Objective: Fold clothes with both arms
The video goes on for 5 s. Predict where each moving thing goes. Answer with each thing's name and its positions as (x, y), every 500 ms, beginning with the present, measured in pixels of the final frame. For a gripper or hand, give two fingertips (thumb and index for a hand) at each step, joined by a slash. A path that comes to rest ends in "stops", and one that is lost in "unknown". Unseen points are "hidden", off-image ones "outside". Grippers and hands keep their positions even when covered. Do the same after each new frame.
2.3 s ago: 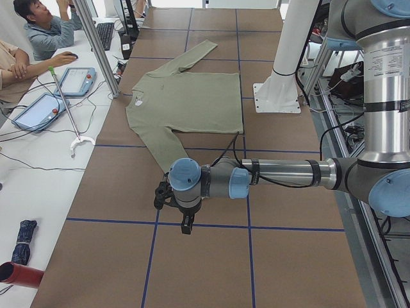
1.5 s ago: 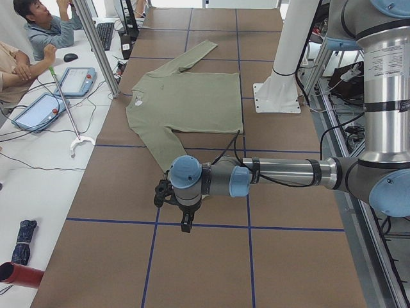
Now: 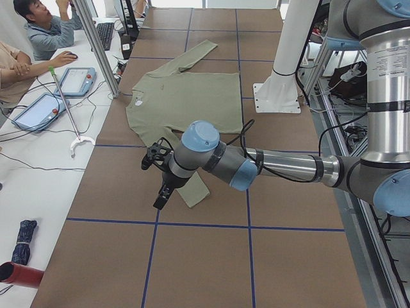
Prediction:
robot's right gripper: (196, 1)/outside (199, 16)/(200, 12) (200, 32)/(202, 29) (203, 38)/(204, 35) (206, 41)/(207, 38) (206, 42)/(207, 40) (206, 42)/(207, 40) (205, 43)/(206, 41) (205, 42)/(206, 41) (203, 40)/(203, 40) (196, 31)/(196, 31)

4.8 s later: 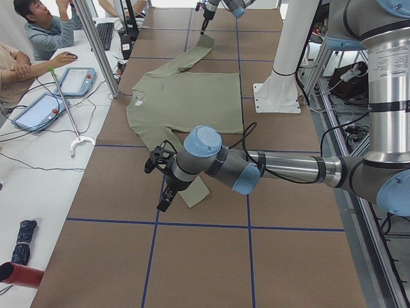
hand (person in tan shirt) on the left: (70, 60)/(78, 57) (70, 60)/(78, 57) (70, 60)/(78, 57) (70, 60)/(78, 57) (70, 60)/(78, 57) (70, 60)/(78, 57) (42, 58)/(44, 54) (19, 56)/(17, 52) outside outside outside
robot's left gripper: (160, 207)/(171, 186) (161, 208)/(172, 187) (161, 208)/(172, 187) (161, 210)/(172, 189) (162, 215)/(172, 193) (166, 220)/(176, 198) (164, 217)/(175, 196) (136, 186)/(151, 167) (149, 169)/(165, 156) (173, 179)/(187, 166) (190, 191)/(202, 178)
robot's right gripper: (201, 35)/(201, 34) (187, 29)/(187, 29) (170, 38)/(171, 38) (152, 65)/(152, 65) (155, 84)/(155, 84) (153, 91)/(154, 91) (151, 92)/(154, 89) (145, 75)/(152, 67) (152, 43)/(154, 35) (174, 22)/(173, 15) (186, 9)/(185, 4)

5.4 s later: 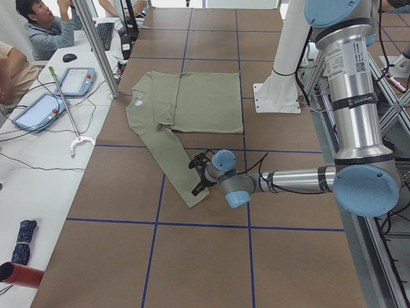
olive green long-sleeve shirt: (179, 114) (179, 114) (179, 114) (179, 114) (179, 113) (180, 111) (181, 108) (182, 106) (184, 104) stops
hand (person in grey-blue shirt) on the right: (65, 2)/(68, 0) (65, 2)/(68, 0) (66, 2)/(68, 0) (66, 2)/(69, 0) (66, 2)/(69, 0) (66, 2)/(69, 0) (66, 2)/(69, 0) (67, 2)/(69, 0) (70, 4)/(72, 2) (73, 6)/(75, 3) (78, 9)/(81, 6)
robot's left gripper: (195, 192)/(208, 181) (201, 198)/(213, 187) (201, 197)/(210, 189) (202, 196)/(208, 191) (204, 188)/(204, 188) (178, 161)/(179, 161) (150, 119)/(151, 118) (144, 78)/(144, 78) (159, 68)/(160, 68) (183, 70)/(183, 69) (188, 73)/(191, 68)
robot's right gripper: (188, 8)/(187, 4) (188, 9)/(188, 4) (188, 9)/(188, 4) (188, 9)/(188, 4) (188, 9)/(188, 4) (191, 10)/(190, 4) (196, 9)/(194, 3) stops

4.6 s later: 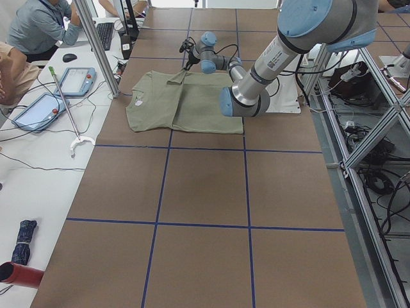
hand (person in grey-blue shirt) on the right: (74, 6)/(76, 3) (80, 10)/(83, 7) (83, 9)/(86, 6) (85, 8)/(89, 5) (88, 7)/(92, 4) (90, 8)/(95, 5) (92, 9)/(98, 7) (91, 9)/(98, 7) (90, 9)/(96, 6) (84, 7)/(89, 4) (65, 2)/(69, 0)
robot's left gripper: (187, 69)/(188, 69) (184, 74)/(190, 66) (171, 80)/(180, 72) (165, 88)/(175, 80) (160, 104)/(173, 95) (163, 114)/(176, 104) stops
robot's right gripper: (196, 9)/(195, 3) (195, 8)/(194, 3) (188, 16)/(184, 11) (180, 41)/(178, 35) (178, 68)/(176, 60) (181, 85)/(180, 76) (184, 89)/(183, 82) (184, 90)/(183, 83) stops

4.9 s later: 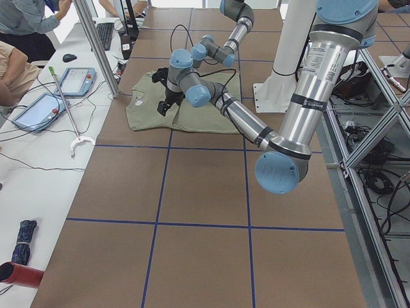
hand (person in grey-blue shirt) on the right: (66, 2)/(70, 0) (60, 2)/(64, 0) (59, 18)/(64, 16) (67, 60)/(75, 56) (68, 60)/(76, 57) (69, 60)/(77, 57) (70, 60)/(78, 57) (70, 60)/(78, 57) (70, 60)/(78, 57) (69, 33)/(77, 34) (66, 4)/(75, 9)
robot's left gripper: (164, 115)/(177, 106) (164, 115)/(177, 106) (164, 115)/(177, 106) (164, 115)/(178, 106) (164, 115)/(178, 105) (164, 114)/(178, 105) (165, 113)/(177, 102) (177, 116)/(185, 103) (204, 123)/(206, 108) (229, 129)/(228, 118) (238, 134)/(236, 125)
robot's right gripper: (184, 90)/(184, 86) (184, 89)/(184, 87) (183, 88)/(183, 88) (181, 78)/(181, 78) (180, 72)/(180, 72) (178, 71)/(177, 67) (182, 70)/(180, 61) (196, 68)/(197, 61) (217, 69)/(219, 63) (227, 70)/(229, 66) (229, 70)/(231, 66)

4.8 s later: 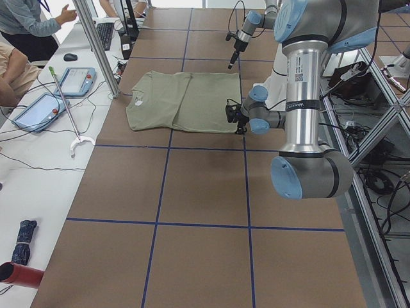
hand (person in grey-blue shirt) on the right: (67, 5)/(77, 11) (65, 3)/(72, 5) (63, 1)/(68, 0) outside outside outside outside outside outside outside outside
robot's left gripper: (236, 133)/(234, 123) (240, 135)/(238, 125) (241, 134)/(239, 125) (242, 133)/(241, 126) (241, 131)/(241, 127) (241, 119)/(241, 118) (241, 116)/(241, 116) stops
robot's right gripper: (229, 69)/(231, 66) (229, 70)/(231, 66) (229, 70)/(231, 66) (229, 70)/(231, 66) (229, 72)/(231, 68) (232, 74)/(235, 69) (235, 75)/(237, 70) (235, 77)/(237, 72) (236, 77)/(237, 73) (236, 78)/(237, 74) (236, 73)/(236, 73)

